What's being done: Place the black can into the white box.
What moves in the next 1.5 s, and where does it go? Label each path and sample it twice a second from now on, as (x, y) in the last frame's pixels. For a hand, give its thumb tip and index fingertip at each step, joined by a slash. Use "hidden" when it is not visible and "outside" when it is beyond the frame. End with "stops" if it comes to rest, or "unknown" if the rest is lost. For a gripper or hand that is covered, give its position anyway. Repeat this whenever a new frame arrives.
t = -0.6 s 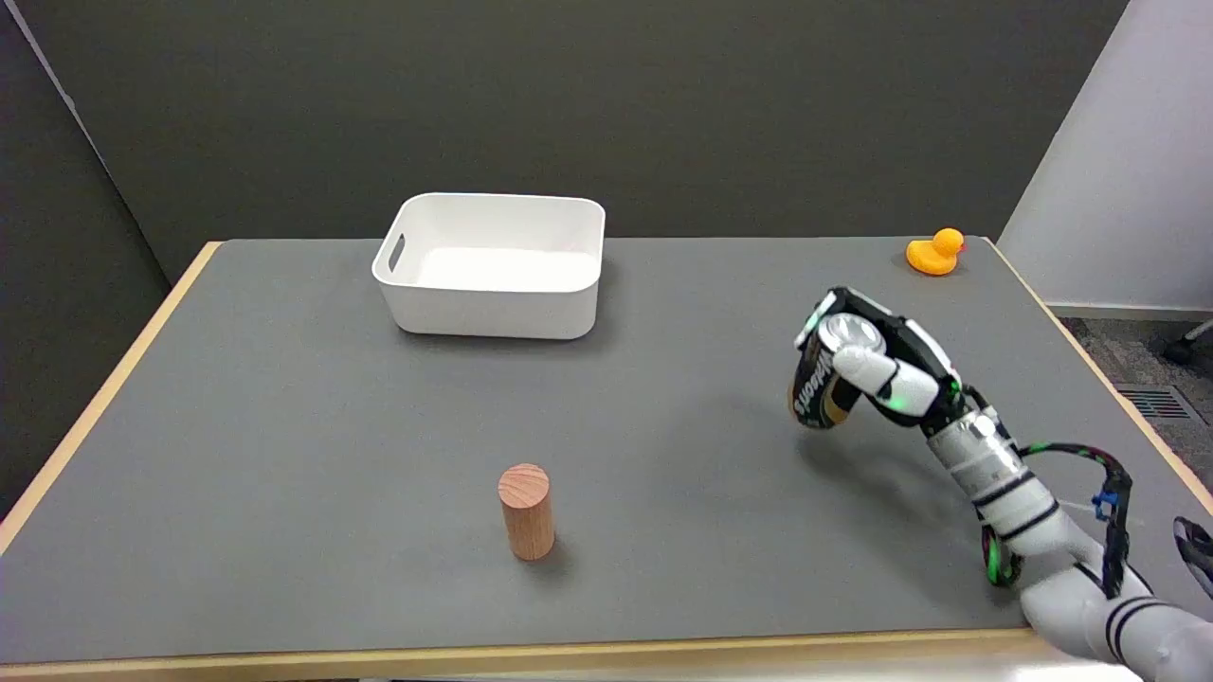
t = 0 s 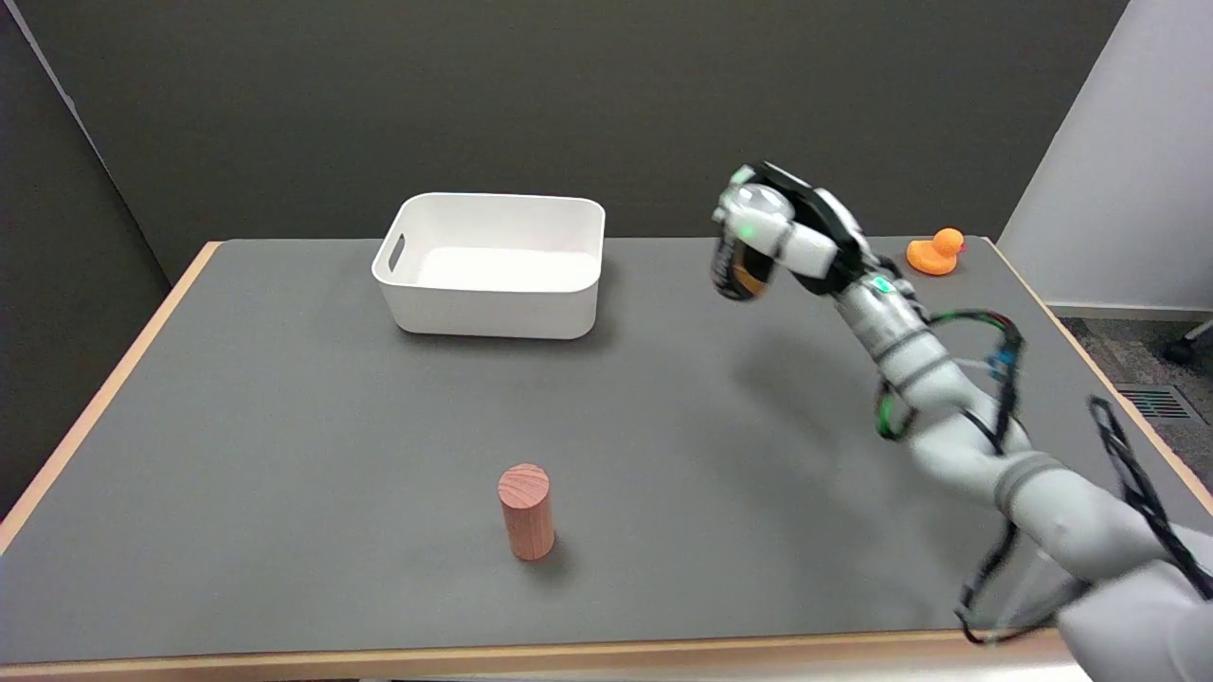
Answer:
black can: (749, 243) (616, 199) (552, 176) (563, 185)
robot hand: (737, 227)/(718, 220) (584, 175)/(584, 162) (501, 152)/(517, 135) (503, 170)/(525, 147)

